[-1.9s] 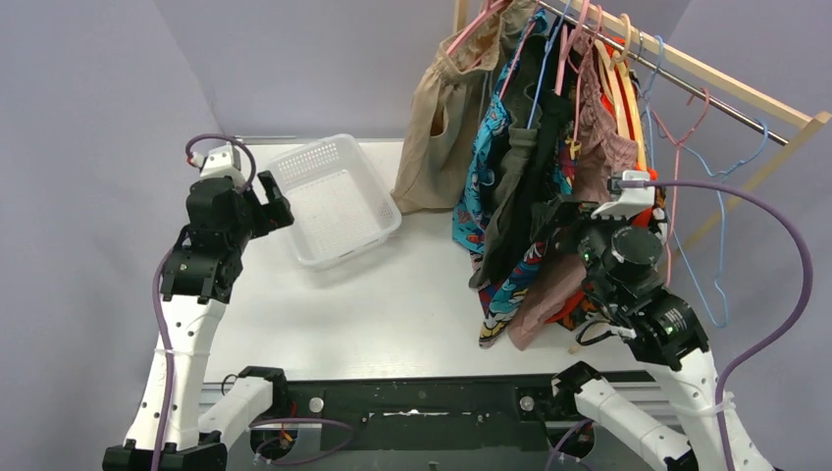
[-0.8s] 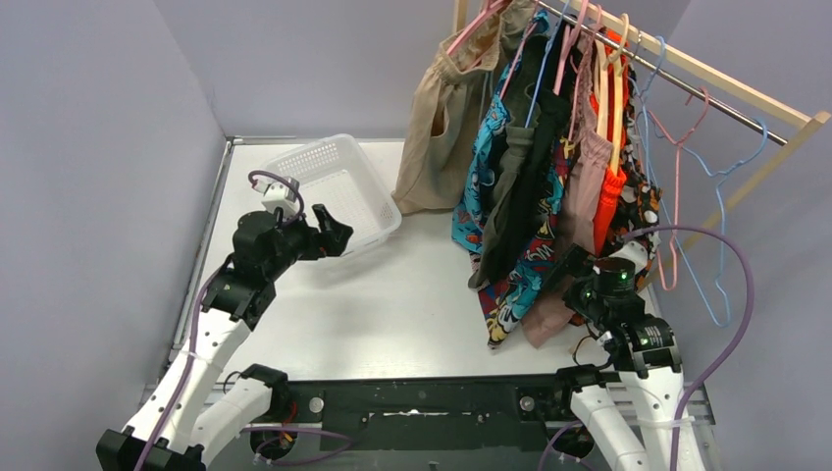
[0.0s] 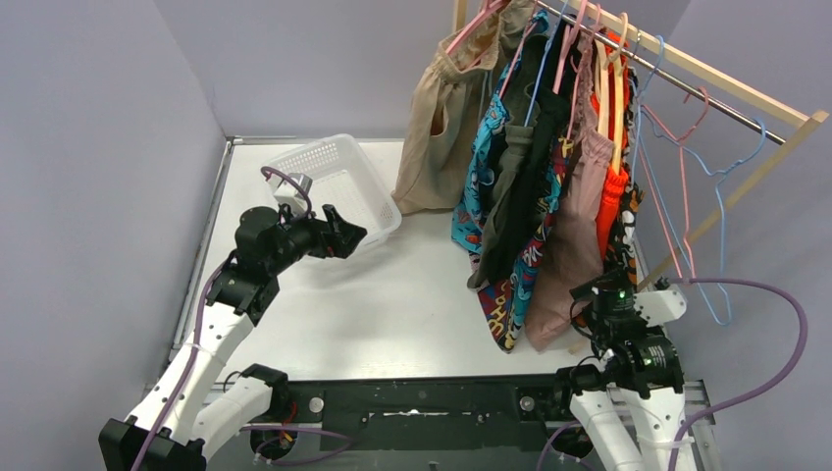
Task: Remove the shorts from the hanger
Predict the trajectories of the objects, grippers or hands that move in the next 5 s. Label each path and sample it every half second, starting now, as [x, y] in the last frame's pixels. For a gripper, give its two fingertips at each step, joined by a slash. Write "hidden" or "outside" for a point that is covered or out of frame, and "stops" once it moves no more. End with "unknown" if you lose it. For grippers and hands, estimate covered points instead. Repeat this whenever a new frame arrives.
tan shorts: [455, 115] [455, 115] [455, 115] [455, 115] [455, 115] [448, 109] [433, 98] [432, 97] [442, 106] stops
thick pink plastic hanger: [490, 26] [490, 26] [489, 25] [489, 25] [489, 25] [480, 20] [461, 12] [460, 12] [475, 19] stops
wooden clothes rack with garments: [601, 159] [600, 159] [600, 159] [600, 157] [600, 155] [596, 147] [585, 130] [583, 128] [590, 144] [586, 147] [579, 146]
robot's right gripper: [586, 290]/[609, 326] [618, 290]/[639, 332] [639, 270]/[670, 308] [617, 251]/[655, 278] [624, 246]/[661, 273] [624, 236]/[663, 258] [611, 214]/[651, 229] [616, 208]/[655, 225] [609, 239]/[649, 259] [604, 239]/[643, 261] [598, 252]/[631, 278]

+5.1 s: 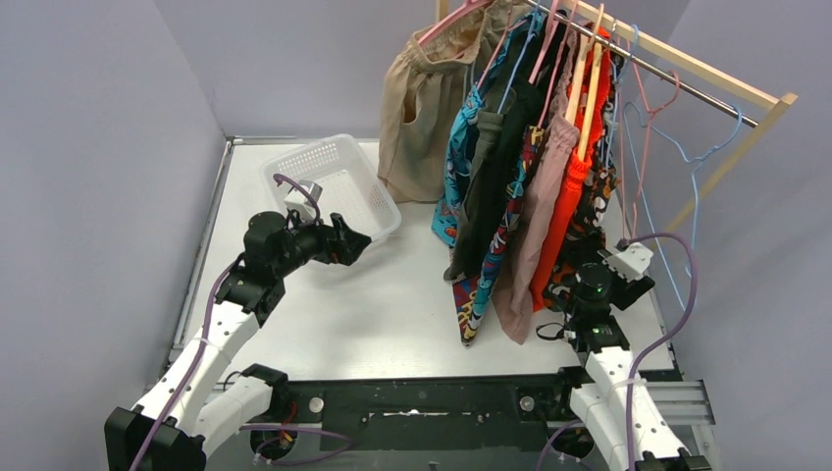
wooden clothes rack with garments: [578, 146] [587, 139] [593, 137] [597, 135] stops
robot's right gripper: [597, 251]/[630, 277] [617, 245]/[649, 270] [611, 242]/[641, 267] [600, 263]/[623, 294] [583, 280]/[598, 313] [583, 272]/[598, 305] [558, 283]/[579, 313] [577, 302]/[593, 336] [588, 292]/[603, 326] [570, 290]/[586, 323] [584, 289]/[601, 322]

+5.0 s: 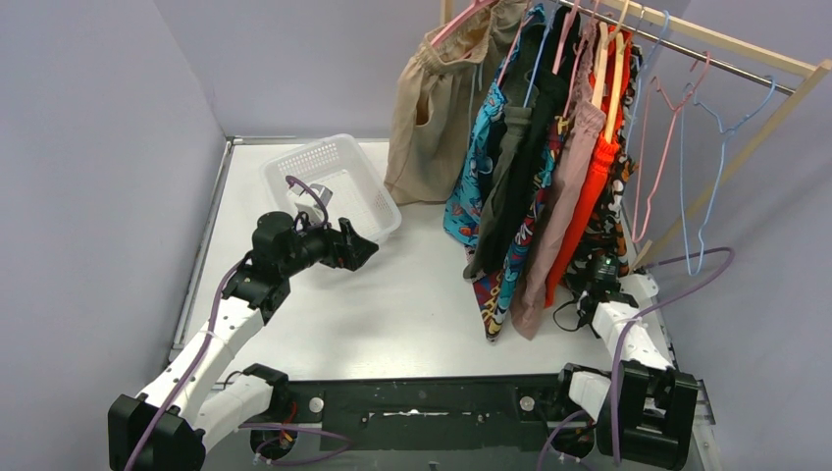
tan shorts: [445, 102] [447, 103] [450, 104] [450, 104] [450, 104] [450, 104] [450, 104] [450, 104] [450, 104] [454, 104] [463, 104]
robot's left gripper: [351, 236]/[376, 245] [351, 236]/[376, 245] [349, 235]/[375, 242] [347, 231]/[373, 235] [355, 220]/[380, 224] [366, 189]/[389, 193] [378, 173]/[404, 179] [363, 128]/[393, 134] [396, 52]/[419, 63] [427, 58]/[439, 63] [445, 63]/[446, 63]
robot's right gripper: [583, 290]/[600, 323] [587, 286]/[606, 318] [587, 277]/[606, 312] [557, 275]/[571, 306] [528, 275]/[547, 294] [520, 274]/[539, 285] [486, 286]/[518, 289] [442, 283]/[482, 276] [455, 270]/[495, 270] [454, 271]/[493, 273] [451, 275]/[490, 276]

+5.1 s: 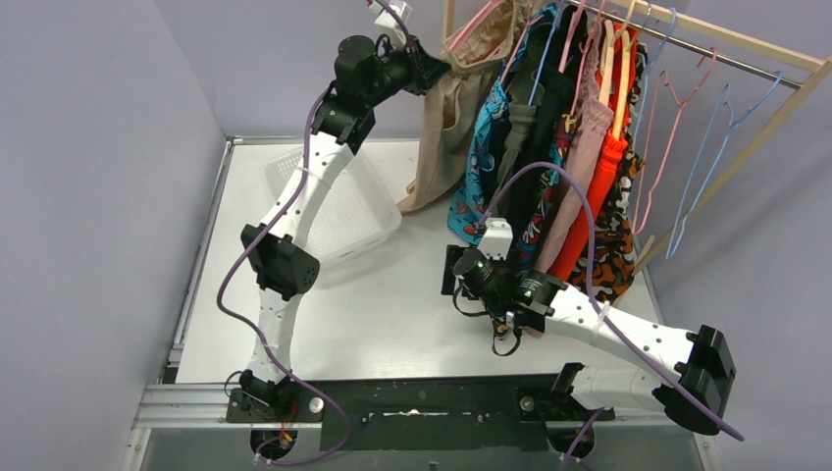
tan shorts: [464, 104] [468, 103] [468, 104] [459, 100] [455, 101] [442, 122] [409, 170] [374, 196] [364, 208] [377, 233] [372, 279]
thick pink plastic hanger: [487, 19] [494, 18] [495, 23] [492, 19] [482, 18] [451, 54] [389, 121] [318, 153] [347, 167] [391, 192] [389, 239]
white plastic basket: [330, 200] [330, 200] [330, 200] [330, 200] [330, 200] [330, 200] [330, 200] [305, 204] [271, 215] [256, 220] [258, 219]
robot's left gripper: [448, 63]/[448, 63] [458, 56]/[459, 57] [457, 66]/[459, 66] [449, 55]/[450, 56] [442, 41]/[443, 42] [412, 103]/[414, 103] [364, 162]/[365, 163] [294, 199]/[296, 199] [300, 201]/[302, 202] [343, 226]/[344, 227] [340, 284]/[341, 285]
robot's right gripper: [451, 275]/[490, 277] [457, 278]/[495, 283] [464, 277]/[501, 285] [466, 276]/[503, 285] [466, 274]/[503, 284] [465, 274]/[502, 284] [448, 255]/[485, 259] [436, 262]/[473, 264] [438, 259]/[475, 262] [429, 228]/[465, 229] [389, 234]/[430, 222]

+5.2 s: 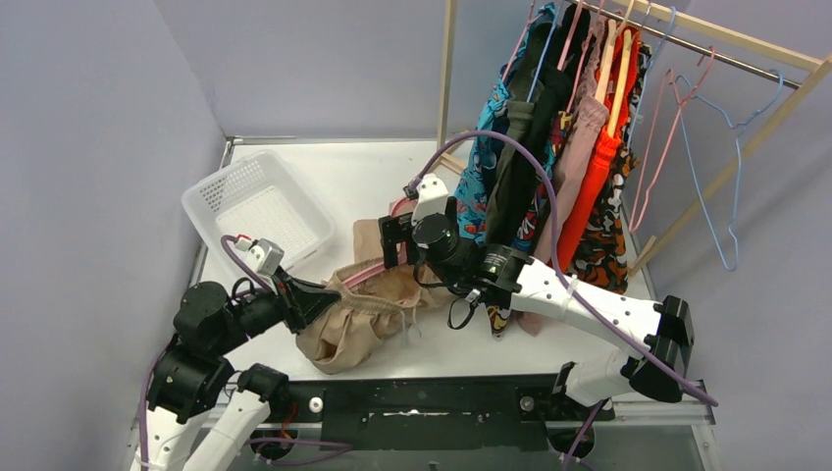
tan shorts: [369, 301] [369, 299] [370, 299] [370, 299] [372, 300] [371, 301] [371, 300] [372, 298] [385, 290] [394, 283] [393, 283]
thick pink plastic hanger: [387, 260] [381, 255] [382, 258] [382, 258] [390, 260] [388, 255] [386, 250] [384, 245] [391, 229] [393, 222] [384, 230]
robot's left gripper: [338, 289]/[338, 290] [334, 285]/[335, 286] [334, 287]/[335, 287] [334, 284]/[334, 285] [322, 281]/[334, 288] [308, 277]/[326, 285] [319, 266]/[341, 269] [323, 260]/[323, 260] [306, 268]/[306, 268] [300, 256]/[328, 256] [321, 252]/[337, 253]
robot's right gripper: [385, 238]/[425, 225] [377, 238]/[415, 224] [377, 244]/[414, 229] [391, 241]/[393, 240] [400, 245]/[403, 244] [404, 245]/[408, 244] [397, 237]/[401, 235] [405, 227]/[409, 226] [417, 199]/[421, 199] [412, 196]/[416, 195] [396, 204]/[400, 203]

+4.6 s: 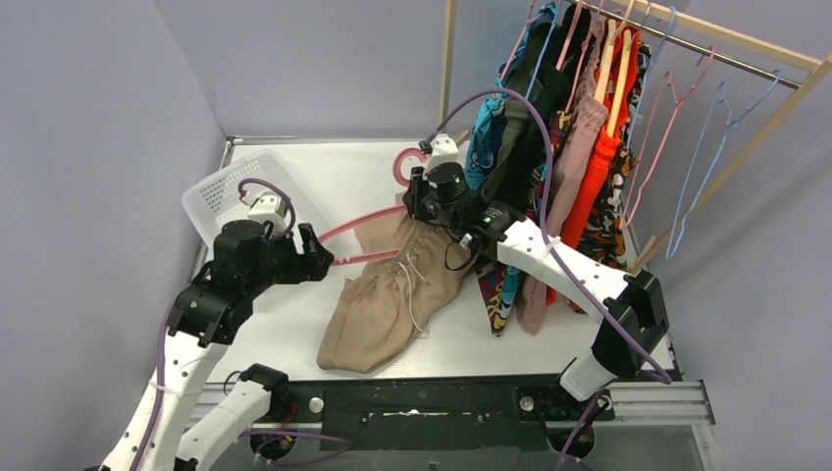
thick pink plastic hanger: [391, 224] [381, 232] [363, 233] [358, 216] [359, 167] [389, 115] [438, 61] [453, 68] [459, 47] [471, 28] [479, 30]
robot's left gripper: [302, 255]/[331, 255] [331, 253]/[337, 254] [328, 257]/[329, 257] [315, 241]/[316, 241] [298, 211]/[299, 211] [349, 147]/[349, 147] [392, 81]/[392, 81] [412, 95]/[412, 95] [410, 73]/[411, 74] [422, 50]/[422, 50] [430, 66]/[431, 66]
robot's right gripper: [408, 198]/[412, 197] [397, 204]/[400, 203] [393, 208]/[412, 204] [408, 228]/[437, 226] [394, 250]/[422, 243] [413, 265]/[441, 256] [417, 262]/[447, 254] [422, 260]/[452, 253] [424, 260]/[454, 254] stops

